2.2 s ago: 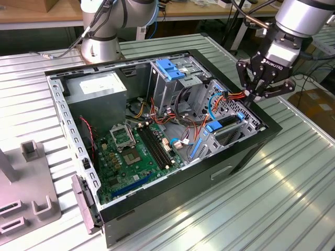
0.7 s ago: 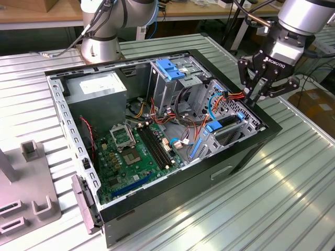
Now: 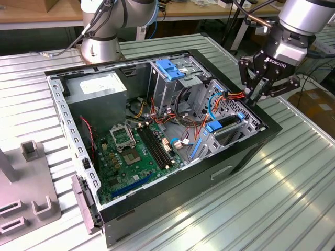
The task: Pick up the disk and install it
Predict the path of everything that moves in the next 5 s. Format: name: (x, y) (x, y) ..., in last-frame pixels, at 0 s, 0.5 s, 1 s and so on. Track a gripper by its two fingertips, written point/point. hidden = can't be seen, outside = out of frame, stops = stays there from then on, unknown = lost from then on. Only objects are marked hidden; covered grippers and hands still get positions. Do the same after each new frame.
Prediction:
gripper: (247, 99)/(253, 102) (248, 99)/(254, 102) (248, 99)/(254, 101) (248, 98)/(254, 100) (247, 97)/(253, 99) (246, 95)/(252, 97) (244, 94)/(253, 96) (245, 94)/(253, 96) (243, 93)/(252, 94) (242, 93)/(251, 94) (241, 92)/(249, 93)

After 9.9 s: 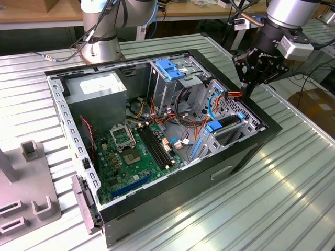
black SATA power cable connector: (245, 95) (245, 95) (244, 95) (243, 95) (242, 96) (241, 97) (240, 98) (239, 98) (238, 99) stops
gripper: (244, 92)/(246, 92) (244, 92)/(246, 93) (243, 93)/(246, 93) (243, 93)/(246, 93) (241, 94)/(244, 95) (240, 95)/(243, 96) (240, 95)/(242, 96) (240, 95)/(242, 96) (239, 96)/(241, 97) stops

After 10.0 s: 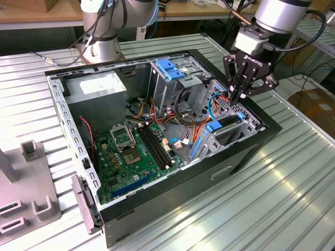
black SATA power cable connector: (232, 102) (233, 104) (233, 104) (232, 105) (232, 106) (232, 107) (232, 109) (231, 110) stops
gripper: (234, 100)/(236, 101) (235, 101)/(237, 103) (235, 102)/(237, 103) (235, 103)/(237, 104) (234, 103)/(236, 105) (233, 104)/(235, 106) (233, 107)/(235, 108) (233, 108)/(235, 110) stops

